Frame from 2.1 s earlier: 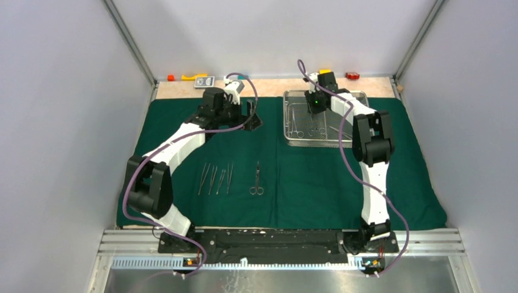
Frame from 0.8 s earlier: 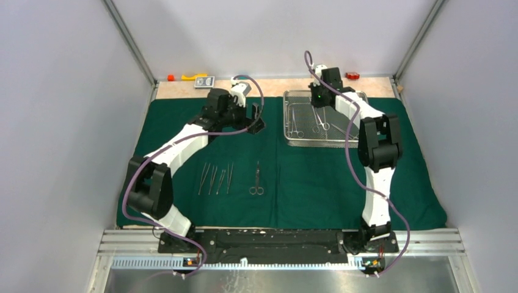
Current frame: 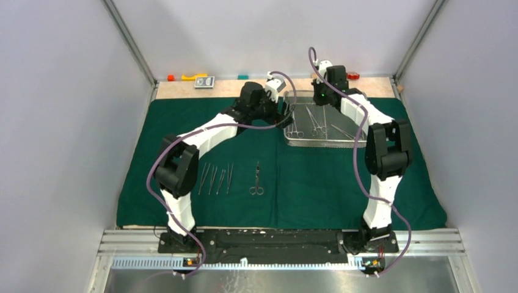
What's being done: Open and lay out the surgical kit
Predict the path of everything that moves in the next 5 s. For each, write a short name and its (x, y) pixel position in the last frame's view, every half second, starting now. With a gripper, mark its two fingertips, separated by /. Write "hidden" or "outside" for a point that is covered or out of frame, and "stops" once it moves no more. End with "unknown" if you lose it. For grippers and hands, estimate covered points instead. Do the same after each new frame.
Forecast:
robot's left gripper: (278, 112)/(293, 120) (274, 113)/(289, 124) (271, 117)/(287, 128) (270, 115)/(285, 127) (277, 109)/(292, 119) (290, 110)/(304, 119) (282, 110)/(297, 121) (277, 118)/(291, 129) (274, 115)/(289, 128) (275, 114)/(290, 127) (287, 112)/(300, 120)
robot's right gripper: (313, 98)/(313, 98) (306, 109)/(311, 107) (307, 112)/(309, 111) (310, 110)/(310, 110) (312, 95)/(312, 95) (312, 98)/(313, 98) (305, 111)/(311, 110) (306, 112)/(308, 111) (308, 110)/(309, 110) (311, 102)/(311, 102) (312, 103)/(312, 103)

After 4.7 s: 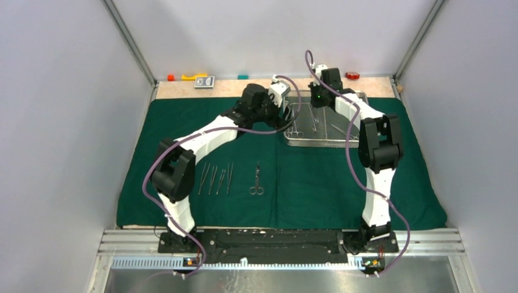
robot's left gripper: (279, 113)/(293, 124) (287, 112)/(300, 121) (283, 116)/(296, 126) (281, 117)/(294, 127) (281, 116)/(294, 127) (285, 114)/(297, 124) (297, 116)/(309, 122) (307, 114)/(318, 118) (312, 116)/(321, 119) (309, 115)/(319, 119) (307, 98)/(318, 107)
robot's right gripper: (312, 102)/(312, 102) (310, 104)/(314, 103) (312, 114)/(318, 111) (311, 112)/(315, 110) (312, 110)/(312, 110) (314, 103)/(314, 103) (315, 104)/(315, 104) (316, 102)/(316, 102) (316, 100)/(316, 100) (326, 102)/(332, 101) (337, 121)/(348, 116)

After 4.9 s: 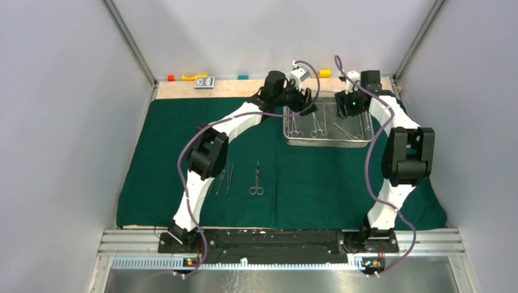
steel ring-handled clamp: (346, 132) (346, 132) (346, 132) (346, 132) (346, 132) (346, 132) (348, 131) (350, 130) (349, 127) (346, 118) (342, 111)
robot's left gripper: (308, 100)/(318, 108) (300, 108)/(311, 118) (294, 110)/(306, 122) (286, 112)/(299, 126) (280, 110)/(293, 126) (279, 111)/(293, 127) (279, 114)/(292, 130) (277, 114)/(291, 130) (277, 114)/(291, 129) (289, 113)/(302, 125) (295, 110)/(308, 118)
robot's right gripper: (338, 115)/(349, 110) (338, 133)/(348, 127) (340, 133)/(346, 129) (342, 129)/(342, 129) (341, 125)/(341, 125) (338, 125)/(343, 122) (337, 125)/(340, 123) (340, 123)/(340, 123) (339, 114)/(339, 114) (339, 108)/(339, 108) (340, 98)/(340, 98)

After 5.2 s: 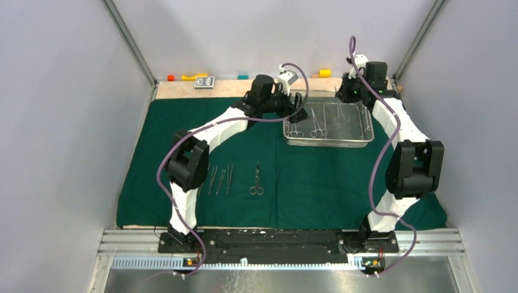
steel ring-handled clamp: (340, 108) (322, 109) (313, 114) (312, 114) (305, 119) (296, 130) (291, 140) (290, 141) (290, 143) (287, 152) (281, 170)
robot's left gripper: (296, 108)/(309, 116) (292, 109)/(305, 117) (301, 104)/(312, 109) (308, 110)/(316, 112) (317, 112)/(317, 112) (302, 133)/(302, 133) (297, 142)/(297, 142) (297, 144)/(297, 144) (297, 145)/(297, 145) (289, 139)/(292, 152) (252, 128)/(263, 148)
robot's right gripper: (336, 94)/(336, 94) (319, 93)/(319, 93) (311, 96)/(311, 96) (311, 96)/(311, 96) (311, 97)/(311, 97) (304, 111)/(314, 105) (296, 131)/(299, 121) (290, 134)/(292, 129) (290, 131)/(290, 131) (290, 131)/(290, 131) (277, 157)/(277, 157)

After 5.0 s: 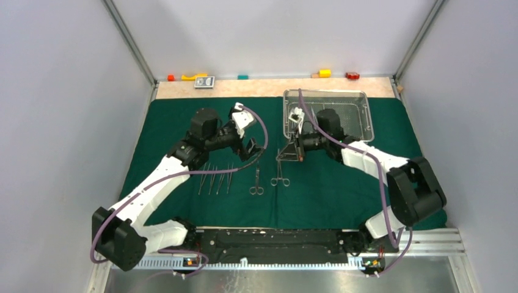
steel ring-handled clamp: (280, 171) (275, 178) stops
robot's left gripper: (251, 128)/(263, 148) (248, 126)/(261, 147) (250, 127)/(262, 148) (251, 128)/(263, 149) (252, 128)/(263, 150) (252, 129)/(263, 150) (252, 129)/(263, 150) (252, 129)/(263, 150) (252, 130)/(263, 151) (244, 124)/(258, 144) (222, 113)/(243, 126)
robot's right gripper: (276, 158)/(276, 158) (270, 166)/(270, 166) (268, 166)/(268, 166) (269, 165)/(269, 165) (271, 164)/(271, 164) (272, 164)/(272, 164) (272, 165)/(273, 165) (274, 167)/(276, 166) (273, 168)/(277, 166) (277, 161)/(283, 156) (298, 115)/(308, 108)

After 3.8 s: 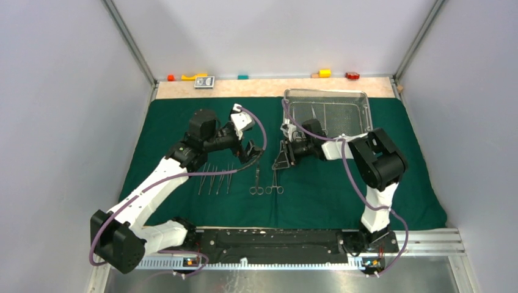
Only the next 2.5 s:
robot's left gripper: (252, 130)/(263, 151) (248, 127)/(261, 148) (228, 116)/(247, 131) (219, 110)/(241, 122) (224, 112)/(245, 124) (228, 113)/(248, 124)
robot's right gripper: (273, 168)/(276, 166) (275, 165)/(280, 162) (285, 134)/(293, 126) (320, 96)/(332, 91) (318, 108)/(327, 105) (306, 104)/(314, 102)

